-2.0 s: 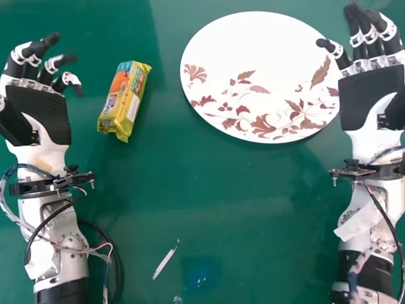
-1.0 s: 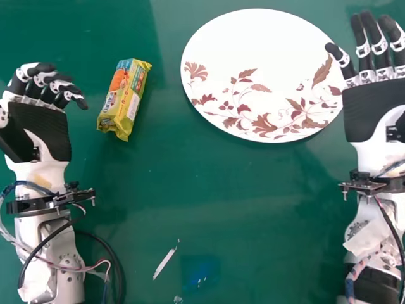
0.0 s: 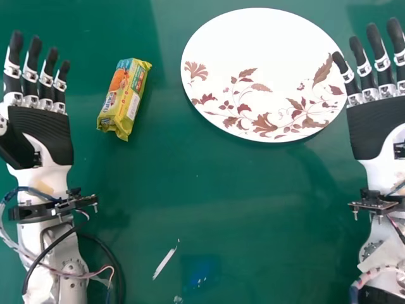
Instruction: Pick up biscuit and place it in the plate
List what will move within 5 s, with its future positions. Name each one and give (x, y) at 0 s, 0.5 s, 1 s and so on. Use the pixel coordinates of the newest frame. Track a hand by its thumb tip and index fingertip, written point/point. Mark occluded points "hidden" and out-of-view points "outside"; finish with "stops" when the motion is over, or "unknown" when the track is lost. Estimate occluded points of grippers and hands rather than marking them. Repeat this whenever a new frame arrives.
left robot hand: (0, 100)/(18, 32) (0, 89)/(6, 18) (19, 65)/(8, 5) (75, 55)/(34, 6) (131, 71)/(69, 15) (150, 76)/(85, 19) (156, 82)/(94, 28) (157, 87)/(99, 37) (153, 85)/(97, 44) (147, 88)/(92, 55) (150, 89)/(96, 62)

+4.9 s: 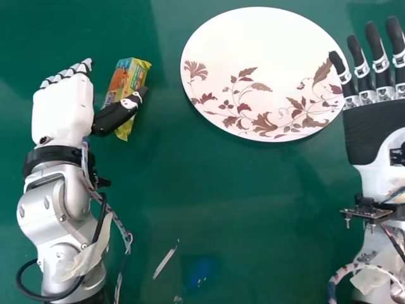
yellow biscuit packet: (124, 99) (124, 99) (123, 95) (121, 92) (122, 88) (120, 88) (118, 89) (131, 87) (133, 65) (126, 46) (120, 36)
left robot hand: (146, 88)/(92, 61) (165, 94)/(111, 65) (161, 98)/(111, 75) (152, 96)/(103, 80) (151, 91)/(101, 77) (137, 84)/(101, 81) (124, 77)/(101, 85) (132, 72)/(115, 84) (131, 50)/(115, 63) (119, 27)/(105, 42) (109, 14)/(98, 31)
right robot hand: (404, 120)/(392, 18) (404, 124)/(391, 24) (404, 125)/(402, 22) stops

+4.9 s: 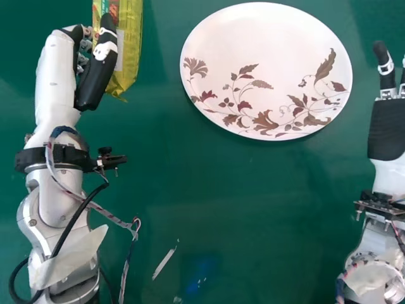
yellow biscuit packet: (118, 37) (131, 32) (144, 28) (152, 22) (160, 17) (181, 15) (208, 17) (230, 33) (245, 50) (248, 60) (249, 64)
left robot hand: (108, 15)/(95, 32) (116, 11)/(111, 26) (124, 7)/(127, 20) (129, 6)/(139, 12) (137, 8)/(152, 7) (160, 2)/(173, 5) (194, 0)/(198, 11) (224, 19)/(214, 28) (245, 39)/(226, 43) (253, 50)/(231, 45) (257, 57)/(230, 40)

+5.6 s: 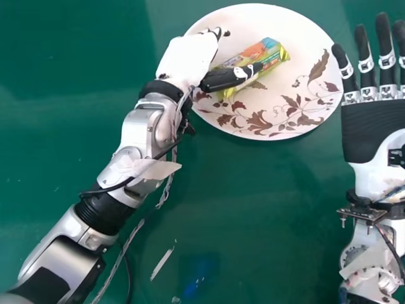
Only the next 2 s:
left robot hand: (261, 65)/(228, 34) (242, 63)/(213, 38) (205, 59)/(182, 39) (123, 25)/(145, 12) (36, 35)/(82, 6)
right robot hand: (404, 123)/(399, 22) (404, 123)/(395, 22) (404, 123)/(393, 23) (404, 123)/(390, 27) (404, 123)/(389, 29)

